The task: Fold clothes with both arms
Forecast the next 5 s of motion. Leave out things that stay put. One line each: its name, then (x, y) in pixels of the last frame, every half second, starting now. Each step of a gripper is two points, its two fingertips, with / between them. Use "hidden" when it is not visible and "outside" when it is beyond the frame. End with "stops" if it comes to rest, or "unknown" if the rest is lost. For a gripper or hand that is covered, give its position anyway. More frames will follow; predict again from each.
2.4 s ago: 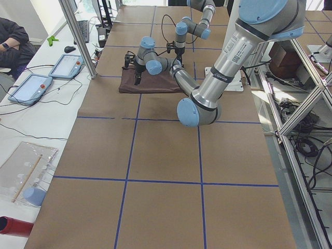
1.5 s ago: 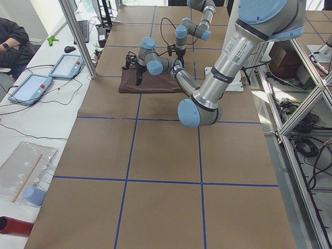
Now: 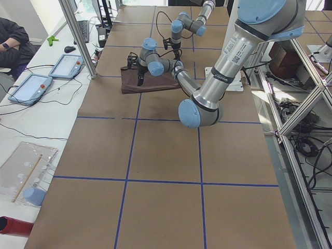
robot's left gripper: (139, 86)/(139, 76) (139, 85)/(139, 75) (139, 84)/(140, 74) (140, 86)/(140, 75) (159, 87)/(157, 76) (181, 84)/(177, 75) (190, 87)/(186, 78) (190, 87)/(186, 80) (188, 86)/(187, 82) (187, 82)/(187, 82) (186, 82)/(186, 82)
robot's right gripper: (177, 60)/(175, 52) (173, 56)/(171, 48) (163, 57)/(162, 49) (154, 60)/(153, 52) (156, 60)/(154, 53) (156, 58)/(155, 51) (156, 57)/(154, 51) (155, 57)/(154, 50) (155, 57)/(154, 50) (156, 57)/(155, 50) (165, 60)/(167, 54)

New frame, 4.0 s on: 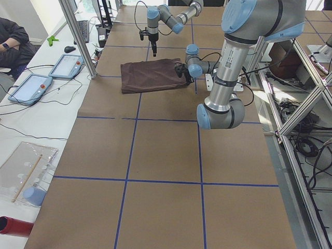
robot's right gripper: (155, 57)/(154, 50) (156, 57)/(155, 51) (166, 60)/(168, 55) (177, 65)/(182, 59) (182, 69)/(187, 63) (180, 68)/(185, 62) (179, 67)/(184, 62) (179, 67)/(185, 61) (179, 67)/(184, 61) (179, 66)/(183, 63) (179, 66)/(182, 63)

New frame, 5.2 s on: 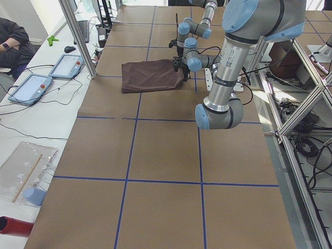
robot's left gripper: (185, 81)/(185, 81) (185, 81)/(185, 81) (186, 78)/(186, 78) (194, 78)/(194, 78) (196, 75)/(196, 75) (174, 70)/(174, 70) (157, 76)/(157, 76) (141, 80)/(141, 79) (115, 87)/(115, 81) (118, 95)/(119, 84) (119, 115)/(124, 104)
robot's right gripper: (179, 66)/(182, 64) (179, 65)/(180, 65) (180, 64)/(180, 64) (189, 61)/(189, 61) (186, 60)/(186, 60) (168, 54)/(168, 54) (154, 58)/(155, 58) (142, 62)/(143, 62) (127, 59)/(131, 57) (124, 50)/(129, 45) (134, 27)/(136, 21)

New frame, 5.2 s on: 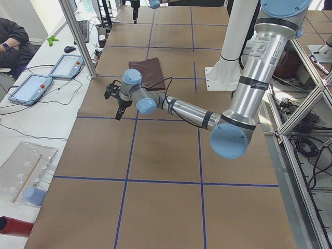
robot's left gripper: (116, 127)/(123, 115) (112, 175)/(126, 161) (131, 196)/(142, 180) (142, 183)/(148, 165) (148, 180)/(153, 162) (148, 181)/(153, 163) (147, 180)/(152, 162) (147, 180)/(152, 161) (147, 179)/(152, 161) (149, 177)/(151, 159) (149, 177)/(151, 158)
robot's right gripper: (139, 19)/(140, 14) (157, 3)/outside (167, 2)/outside stops

